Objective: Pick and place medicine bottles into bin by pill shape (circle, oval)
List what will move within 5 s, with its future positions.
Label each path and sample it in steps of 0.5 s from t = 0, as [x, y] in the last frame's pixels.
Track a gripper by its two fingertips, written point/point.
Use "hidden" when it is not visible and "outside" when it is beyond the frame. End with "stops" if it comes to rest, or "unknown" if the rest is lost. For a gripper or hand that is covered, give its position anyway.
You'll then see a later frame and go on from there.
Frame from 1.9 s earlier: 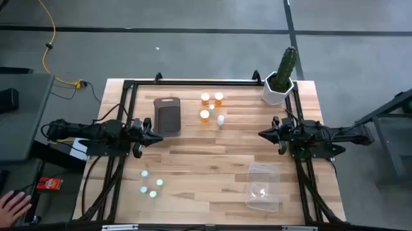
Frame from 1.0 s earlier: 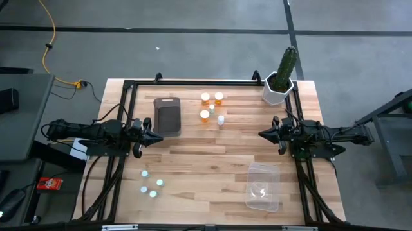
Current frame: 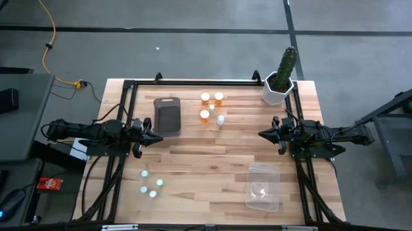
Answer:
robot's left gripper: [163, 140]/[163, 140] [163, 140]/[163, 140] [163, 140]/[163, 140] [163, 137]/[163, 137] [160, 127]/[160, 128] [163, 138]/[163, 138] [139, 166]/[139, 166] [143, 167]/[142, 175] [145, 168]/[144, 178] stops

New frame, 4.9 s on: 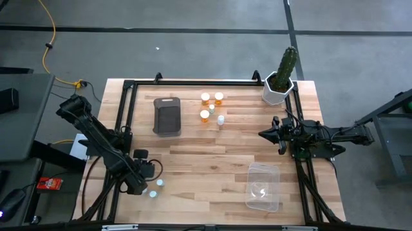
robot's left gripper: [146, 170]/[145, 177] [146, 165]/[145, 170] [158, 116]/[160, 121] [164, 109]/[166, 113] [169, 109]/[171, 113] [171, 108]/[174, 111] [171, 107]/[173, 111] [172, 107]/[174, 110] [172, 110]/[174, 113] [171, 108]/[174, 113] [172, 103]/[176, 110]

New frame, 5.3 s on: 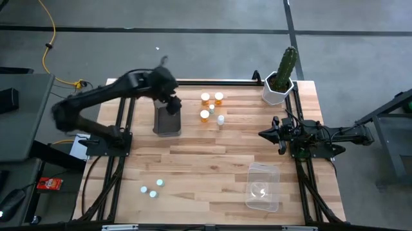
robot's left gripper: [175, 94]/[180, 102] [169, 107]/[171, 115] [168, 109]/[169, 117] [172, 115]/[172, 123] [171, 114]/[171, 122] [171, 114]/[171, 122] [171, 117]/[172, 126] [161, 150]/[159, 159] [141, 176]/[139, 186] [142, 186]/[139, 198] [144, 185]/[141, 197]
robot's right gripper: [259, 134]/[259, 134] [259, 133]/[259, 133] [270, 115]/[270, 115] [261, 116]/[261, 116] [242, 122]/[242, 122] [242, 120]/[242, 120] [242, 120]/[242, 120] [241, 122]/[241, 122] stops

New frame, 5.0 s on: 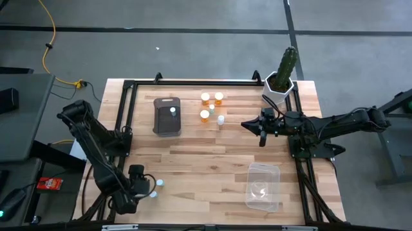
small clear vial with white cap: hidden hidden hidden hidden hidden [186, 128] [195, 135] [207, 139] [207, 135] stops
robot's left gripper: [144, 185]/[141, 197] [145, 184]/[143, 195] [145, 185]/[144, 192] [143, 165]/[142, 170] [169, 122]/[170, 127] [184, 125]/[184, 130] [194, 136]/[195, 140] [206, 136]/[206, 140] [206, 133]/[206, 137] [206, 132]/[207, 137] [208, 131]/[209, 135]
robot's right gripper: [241, 124]/[241, 124] [241, 124]/[241, 124] [241, 124]/[241, 124] [241, 124]/[241, 124] [241, 122]/[241, 122] [241, 121]/[241, 121] [230, 127]/[230, 126] [214, 142]/[215, 135] [209, 141]/[211, 134] stops

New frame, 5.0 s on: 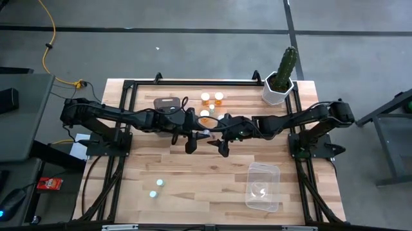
small clear vial with white cap: [209, 134] [209, 134] [209, 134] [212, 131] [217, 126] [222, 128] [227, 140] [236, 157] hidden hidden hidden
robot's left gripper: [208, 131]/[209, 135] [208, 131]/[209, 135] [208, 131]/[209, 135] [208, 131]/[208, 139] [191, 116]/[191, 125] [181, 116]/[180, 124] stops
robot's right gripper: [208, 143]/[210, 132] [208, 140]/[209, 134] [208, 139]/[209, 135] [208, 139]/[209, 136] [219, 133]/[220, 129] [218, 130]/[218, 126] [220, 135]/[220, 131] [251, 183]/[252, 181] [255, 184]/[258, 183] [256, 177]/[260, 177] [255, 181]/[262, 178]

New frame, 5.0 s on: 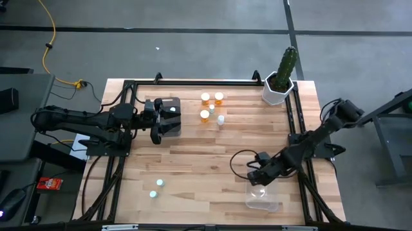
white medicine bottle: [221, 121] [221, 121] [221, 121] hidden hidden hidden hidden hidden [225, 128] [228, 133] [239, 156]
robot's right gripper: [255, 181]/[262, 178] [231, 150]/[235, 145] [219, 122]/[222, 115] [220, 119]/[224, 112] [217, 116]/[224, 109] [216, 121]/[224, 115] [218, 121]/[222, 117] [217, 120]/[220, 117] [224, 128]/[226, 124] [224, 130]/[225, 126] [244, 169]/[245, 165]

